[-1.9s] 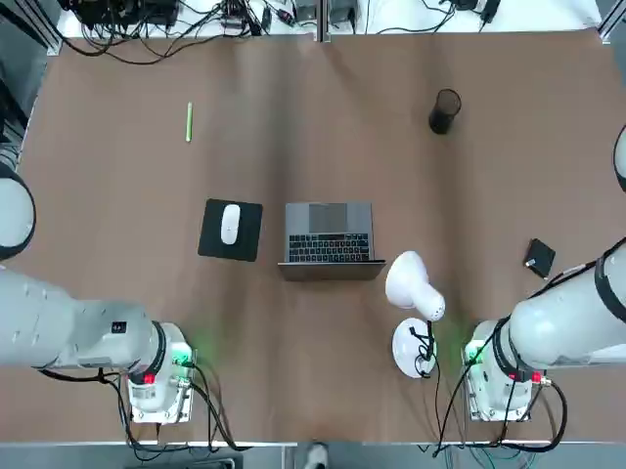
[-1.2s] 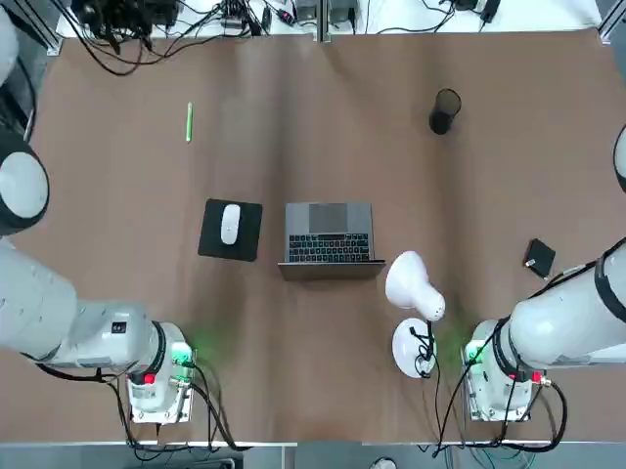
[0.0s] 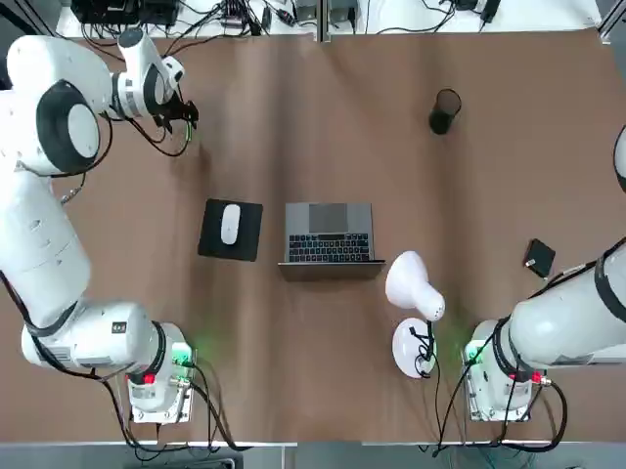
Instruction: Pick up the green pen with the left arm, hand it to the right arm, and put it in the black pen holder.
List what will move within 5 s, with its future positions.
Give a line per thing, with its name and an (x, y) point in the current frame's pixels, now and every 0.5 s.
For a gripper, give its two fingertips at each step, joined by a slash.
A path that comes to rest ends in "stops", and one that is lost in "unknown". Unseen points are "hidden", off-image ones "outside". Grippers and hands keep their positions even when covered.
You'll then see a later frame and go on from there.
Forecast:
green pen: (189, 122) (189, 122) (190, 110) (191, 89) (223, 45) (261, 13) (280, 10) (288, 8) (310, 11) (326, 16) (341, 21)
left gripper: (171, 132)/(196, 128) (179, 137)/(194, 134) (184, 127)/(194, 124) (188, 106)/(195, 104) (215, 64)/(221, 62) (254, 34)/(260, 31) (268, 24)/(274, 21) (281, 21)/(285, 17) (302, 27)/(307, 22) (316, 33)/(321, 27) (329, 39)/(335, 32)

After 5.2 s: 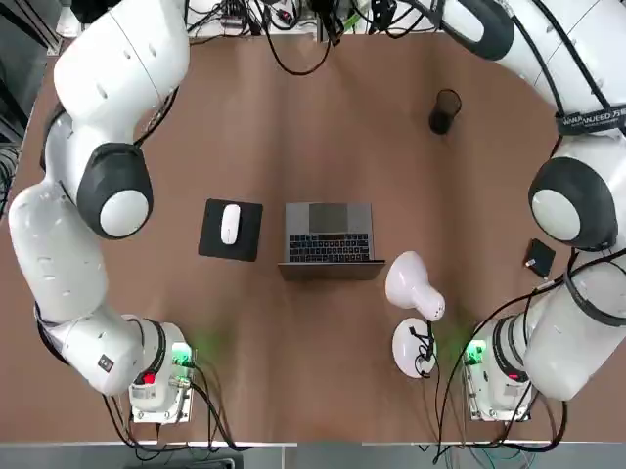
green pen: (347, 23) (348, 22) (349, 21) (349, 20) (349, 20) (349, 20) (355, 21) (386, 21) (417, 21) (442, 26) (448, 44)
right gripper: (373, 31)/(372, 8) (368, 27)/(367, 7) (364, 22)/(362, 6) (361, 18)/(358, 5) (360, 15)/(357, 8) (360, 15)/(357, 8) (365, 14)/(363, 7) (393, 10)/(391, 5) (420, 6)/(419, 2) (442, 7)/(442, 3) (445, 25)/(445, 18)

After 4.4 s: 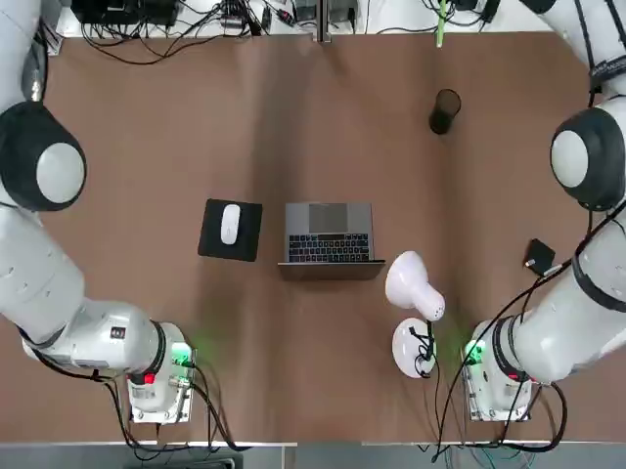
green pen: (441, 21) (446, 43) (454, 49) (453, 70) (452, 78) (450, 84) stops
right gripper: (442, 3)/(441, 0) (443, 23)/(443, 17) (452, 31)/(452, 24) (451, 52)/(451, 45) (449, 60)/(449, 53) (448, 65)/(448, 58) (448, 66)/(448, 59) (449, 64)/(449, 58) (450, 69)/(449, 63) stops

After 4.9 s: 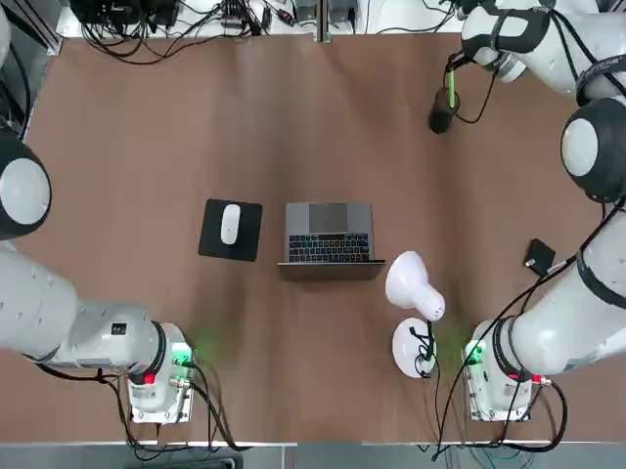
green pen: (452, 86) (450, 93) (445, 100) (443, 106) stops
right gripper: (449, 69)/(448, 63) (448, 76)/(447, 69) (442, 81)/(441, 74) (439, 72)/(438, 63) (443, 49)/(441, 39) outside outside outside outside outside outside

